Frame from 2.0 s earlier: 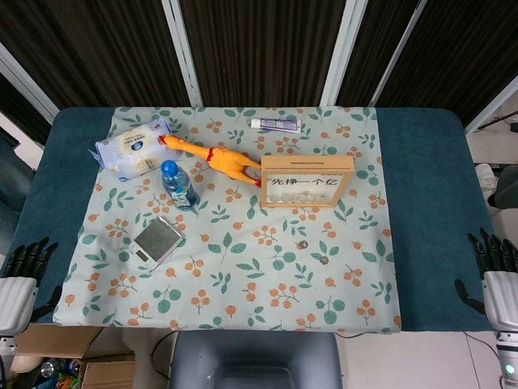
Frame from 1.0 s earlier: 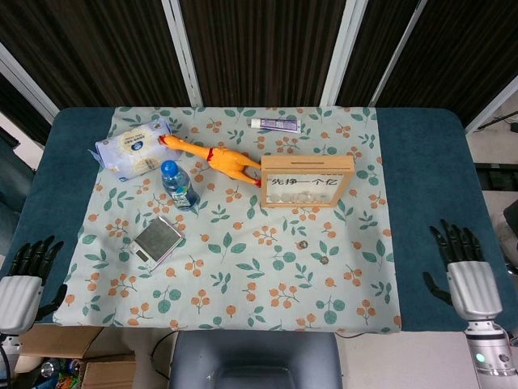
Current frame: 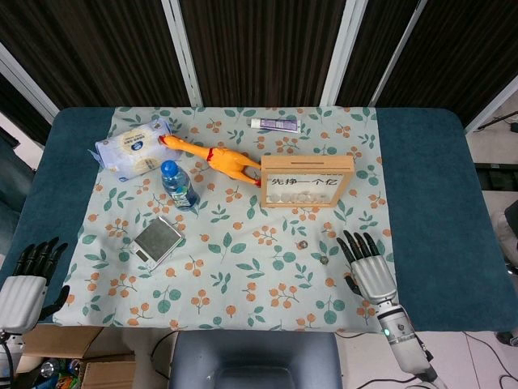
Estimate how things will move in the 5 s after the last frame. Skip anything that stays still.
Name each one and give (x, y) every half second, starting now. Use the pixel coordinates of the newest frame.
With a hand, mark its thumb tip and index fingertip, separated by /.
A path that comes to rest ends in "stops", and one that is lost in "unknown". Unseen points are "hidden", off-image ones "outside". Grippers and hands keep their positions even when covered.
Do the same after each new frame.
small metal coin: (325, 260) (325, 260) (325, 260) (325, 260) (325, 260) (325, 261) (325, 263) (326, 263) (326, 262) (324, 253) (317, 210)
right robot hand: (347, 276)/(338, 238) (333, 272)/(327, 249) (327, 269)/(323, 254) (327, 268)/(324, 257) (326, 266)/(323, 259) (326, 265)/(324, 260) (327, 267)/(325, 260) (326, 267)/(325, 259) (326, 264)/(326, 259) (324, 254)/(325, 250) (318, 212)/(318, 207)

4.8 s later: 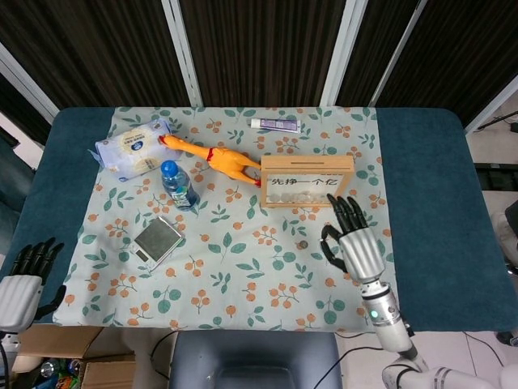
small metal coin: (321, 241) (310, 164) (305, 161) (307, 161) hidden hidden hidden hidden hidden hidden hidden
right robot hand: (322, 242)/(323, 238) (311, 165)/(311, 161) (305, 163)/(306, 159) (307, 163)/(308, 159) (309, 160)/(303, 131) (336, 208)/(326, 177) (353, 249)/(340, 216) (331, 258)/(317, 225) (313, 254)/(299, 221) (309, 253)/(297, 227) (308, 252)/(301, 240)

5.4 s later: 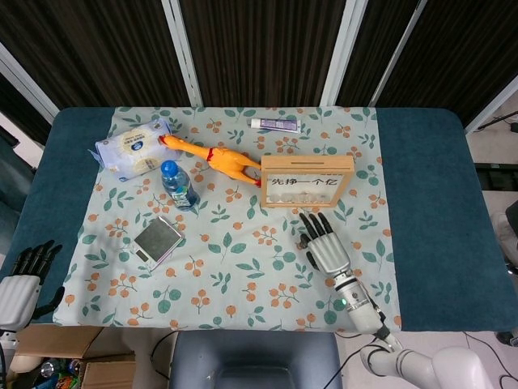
small metal coin: (303, 245) (303, 245) (304, 246) (307, 249) (308, 250) (308, 250) (308, 249) (306, 244) (308, 229) (325, 183) (324, 157)
right robot hand: (308, 252)/(303, 242) (308, 250)/(303, 243) (308, 250)/(304, 243) (308, 251)/(307, 246) (309, 254)/(307, 246) (308, 254)/(307, 246) (307, 251)/(307, 246) (305, 245)/(306, 241) (308, 230)/(309, 227) (325, 185)/(326, 181) (324, 159)/(325, 155)

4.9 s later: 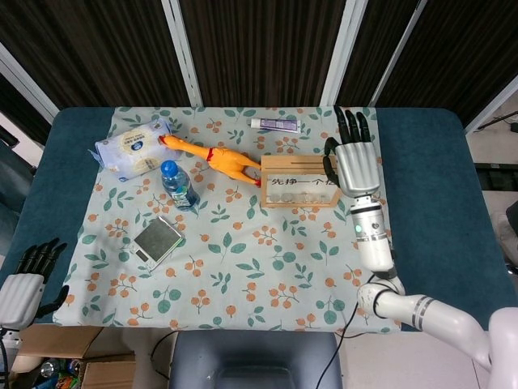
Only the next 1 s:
right robot hand: (325, 158)/(326, 154) (319, 163)/(319, 159) (321, 164)/(319, 130)

